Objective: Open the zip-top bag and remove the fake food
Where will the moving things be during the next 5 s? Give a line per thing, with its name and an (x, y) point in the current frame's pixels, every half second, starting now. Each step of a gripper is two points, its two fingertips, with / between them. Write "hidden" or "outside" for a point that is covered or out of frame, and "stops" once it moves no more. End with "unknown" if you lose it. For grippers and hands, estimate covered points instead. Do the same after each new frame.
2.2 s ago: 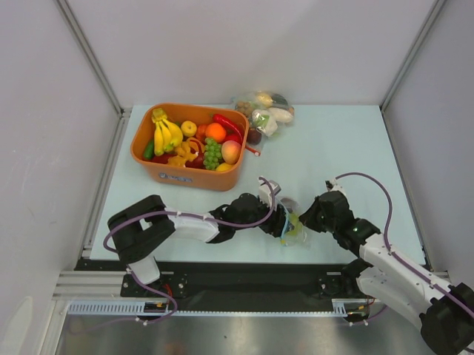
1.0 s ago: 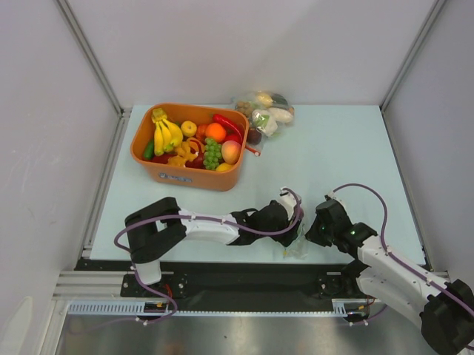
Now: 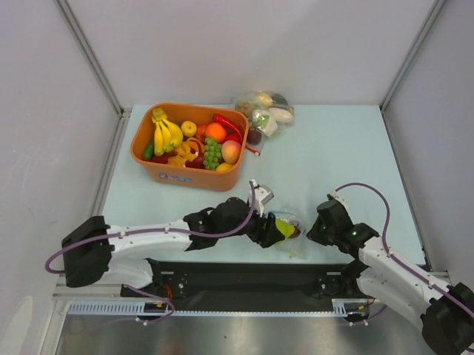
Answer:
green fake pear: (282, 228) (266, 206) (214, 155) (172, 135) hidden hidden (149, 138) stops
robot's left gripper: (271, 224)/(284, 236) (262, 207)/(273, 218) (200, 149)/(217, 152) (151, 138)/(170, 134) (140, 138)/(159, 134) (135, 137)/(159, 132) (202, 131)/(222, 136) (269, 189)/(279, 200) (274, 214)/(282, 224) (276, 224)/(286, 236) (281, 223)/(294, 237)

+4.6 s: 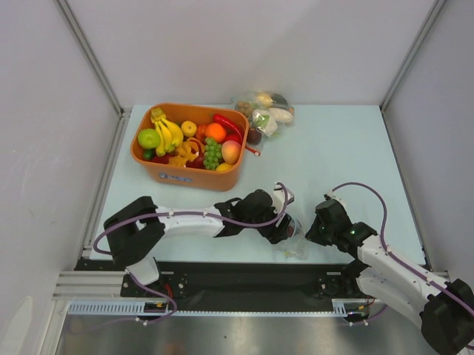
clear zip-top bag with blue seal: (290, 235) (291, 235) (290, 234) (288, 234) (289, 233) (290, 233) (288, 232) (286, 226) (287, 214) (290, 206) (291, 206)
dark red round fake fruit: (288, 229) (293, 224) (295, 223) (297, 221) (293, 223) (288, 229) (286, 230) (269, 208) (232, 150) (204, 110) hidden
robot's left gripper: (276, 224)/(287, 237) (281, 224)/(294, 237) (285, 225)/(298, 238) (290, 234)/(291, 235) (285, 234)/(285, 234) (281, 236)/(281, 236) (277, 241)/(277, 241) (264, 226)/(264, 226) (229, 164)/(229, 164) (200, 117)/(200, 117) (198, 130)/(198, 130)
robot's right gripper: (307, 236)/(307, 236) (305, 236)/(305, 236) (300, 235)/(300, 235) (299, 235)/(299, 235) (303, 234)/(303, 234) (304, 231)/(304, 231) (307, 228)/(307, 228) (309, 226)/(309, 226) (317, 208)/(317, 208) (317, 192)/(336, 199) (327, 185)/(347, 193)

